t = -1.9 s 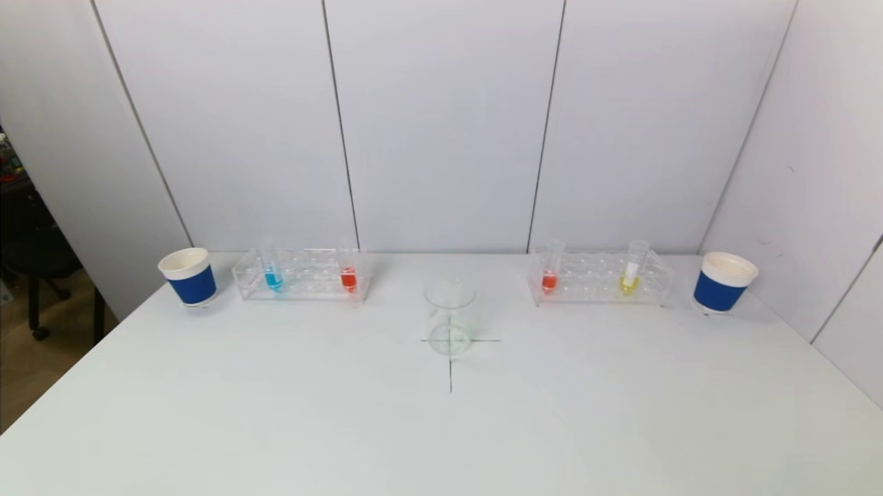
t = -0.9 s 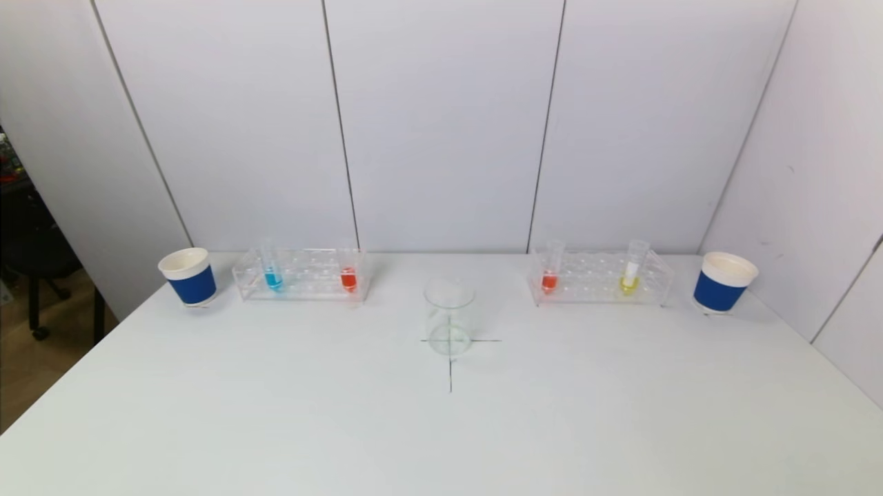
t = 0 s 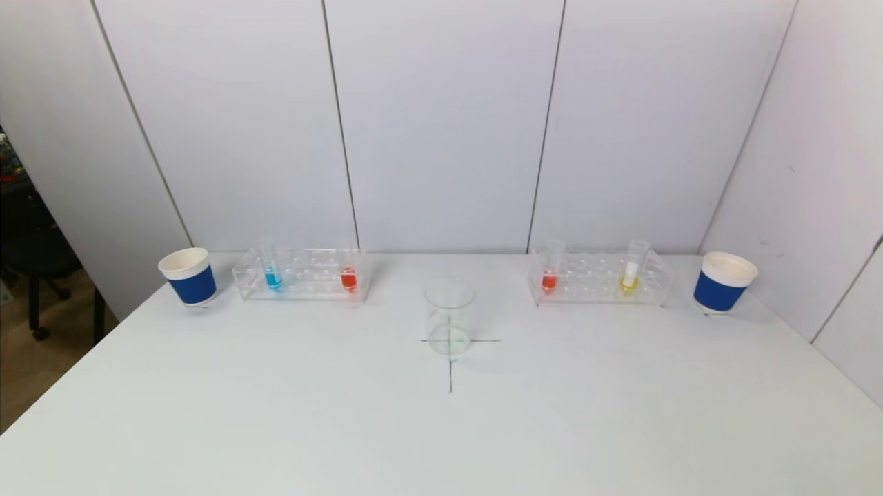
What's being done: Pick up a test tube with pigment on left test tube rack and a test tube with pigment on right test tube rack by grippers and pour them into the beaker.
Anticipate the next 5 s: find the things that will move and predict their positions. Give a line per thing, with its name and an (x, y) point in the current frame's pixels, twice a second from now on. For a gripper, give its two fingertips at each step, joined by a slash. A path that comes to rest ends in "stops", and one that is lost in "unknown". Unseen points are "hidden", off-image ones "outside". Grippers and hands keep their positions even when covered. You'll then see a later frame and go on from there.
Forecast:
robot's right gripper: outside outside outside (805, 210)/outside (722, 211)/(800, 219) (680, 228)/(750, 235) (654, 240)/(718, 246) (641, 248)/(701, 256) (638, 248)/(696, 255) (631, 246)/(687, 254) (625, 246)/(679, 253)

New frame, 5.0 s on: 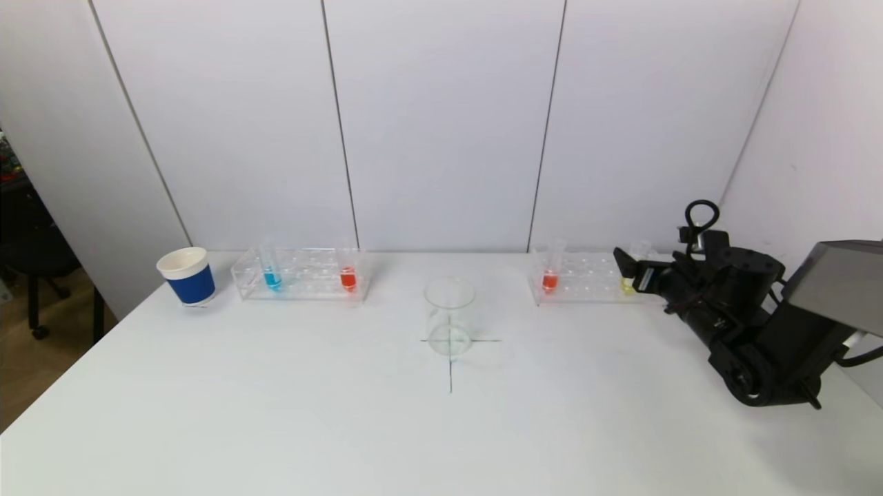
robot's right gripper: (625, 246)/(679, 253) (623, 247)/(677, 254) (620, 245)/(673, 251) (617, 244)/(670, 250) (615, 245)/(667, 251) (613, 247)/(665, 252) (614, 247)/(666, 253) (615, 247)/(667, 253) (615, 246)/(668, 252) (617, 242)/(669, 248) (633, 245)/(653, 247)

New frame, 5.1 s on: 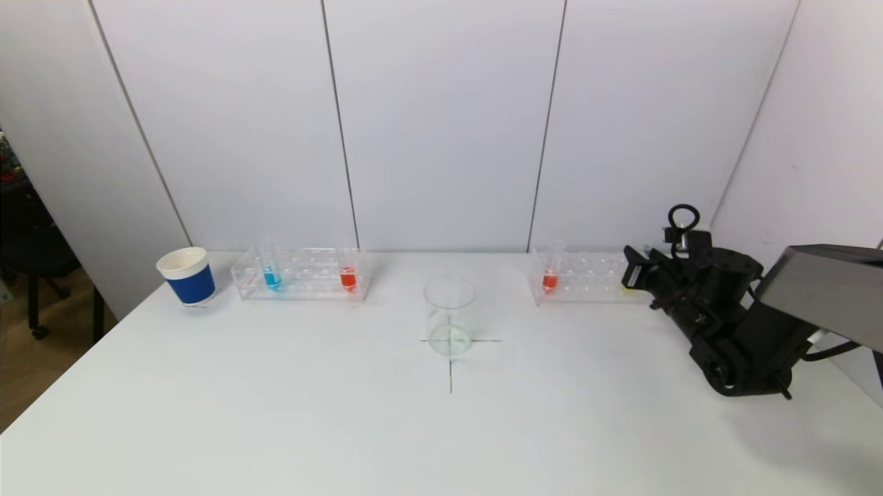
test tube with yellow pigment: (636, 266) (636, 266) (637, 265) (641, 257) (644, 247) (648, 235) (645, 196) (620, 152) (576, 136) (537, 135) (523, 158)
robot's right gripper: (635, 245)/(651, 247) (637, 245)/(649, 246) (637, 244)/(650, 245) (641, 235)/(654, 236) (645, 224)/(659, 226) (650, 213)/(664, 214) (645, 176)/(660, 176) (623, 119)/(639, 117) (559, 99)/(575, 93) (527, 110)/(541, 101) (511, 140)/(522, 127)

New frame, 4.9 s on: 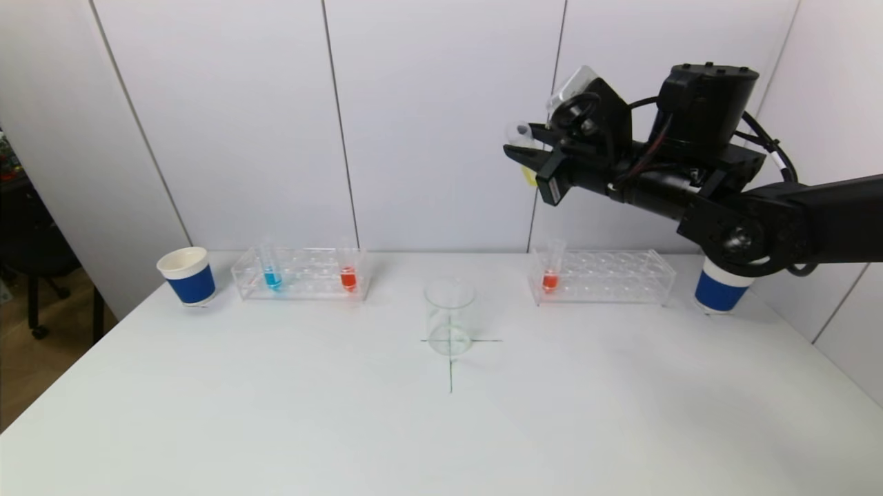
test tube with yellow pigment: (526, 154) (509, 180) (485, 207) (478, 217) (476, 218) (473, 222) (472, 228) (472, 234) stops
robot's right gripper: (513, 137)/(525, 124) (492, 166)/(501, 152) (462, 198)/(468, 183) (460, 212)/(463, 197) (459, 214)/(461, 199) (458, 222)/(460, 207) (458, 226)/(460, 212) (459, 235)/(460, 222) (459, 240)/(460, 227) stops

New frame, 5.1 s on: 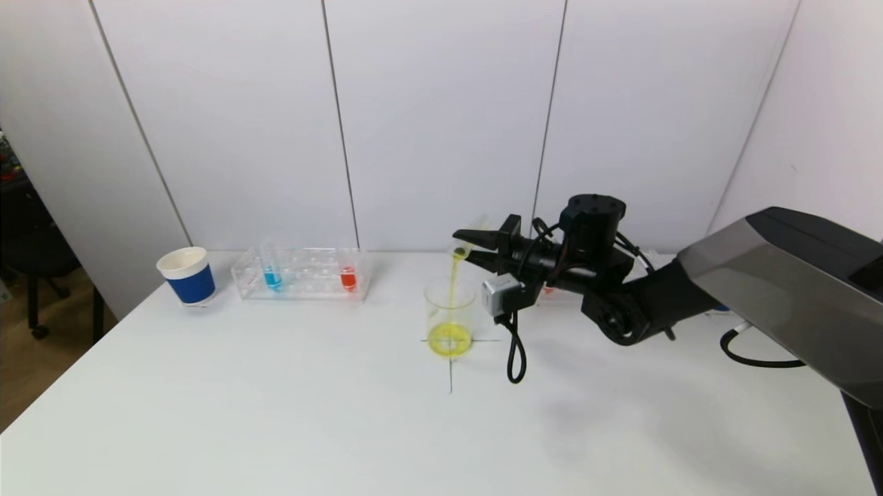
test tube with yellow pigment: (470, 237) (468, 237) (466, 237) (468, 240) (472, 248) (460, 238) (461, 212) (497, 180) (566, 156) (665, 140) (747, 138)
robot's right gripper: (458, 242)/(458, 229) (457, 241)/(456, 229) (455, 245)/(453, 234) (454, 246)/(452, 234) (457, 249)/(457, 235) (438, 232)/(443, 216) (442, 193)/(454, 180) (469, 158)/(484, 149) (547, 127)/(564, 122) (657, 106)/(675, 103) (741, 100)/(760, 99)

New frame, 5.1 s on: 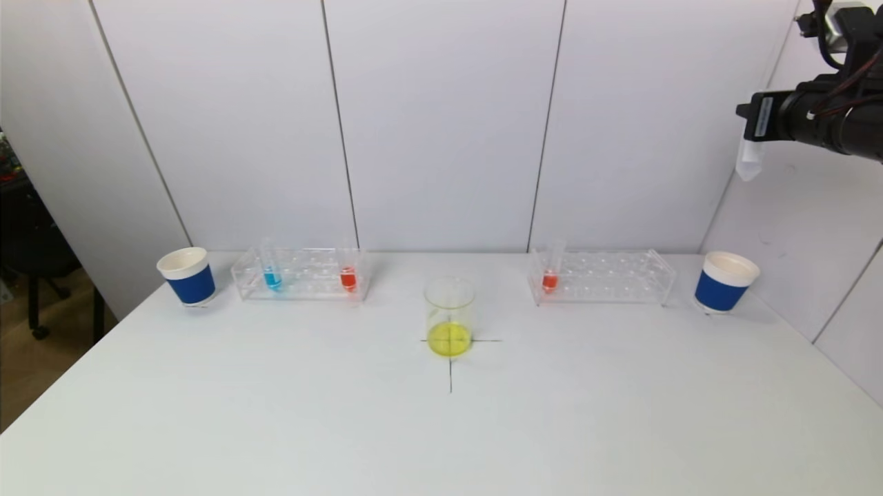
test tube with yellow pigment: (755, 139) (781, 154) (770, 178) (758, 196) (749, 212) (744, 224) (740, 237) (736, 251) (733, 259) stops
robot's right gripper: (748, 101)/(767, 100) (779, 120)/(799, 121) (767, 148)/(785, 149) (754, 165)/(770, 168) (753, 187)/(768, 190) (745, 202)/(760, 205) (741, 214)/(756, 217) (737, 228)/(752, 231) (736, 236)/(750, 239) stops

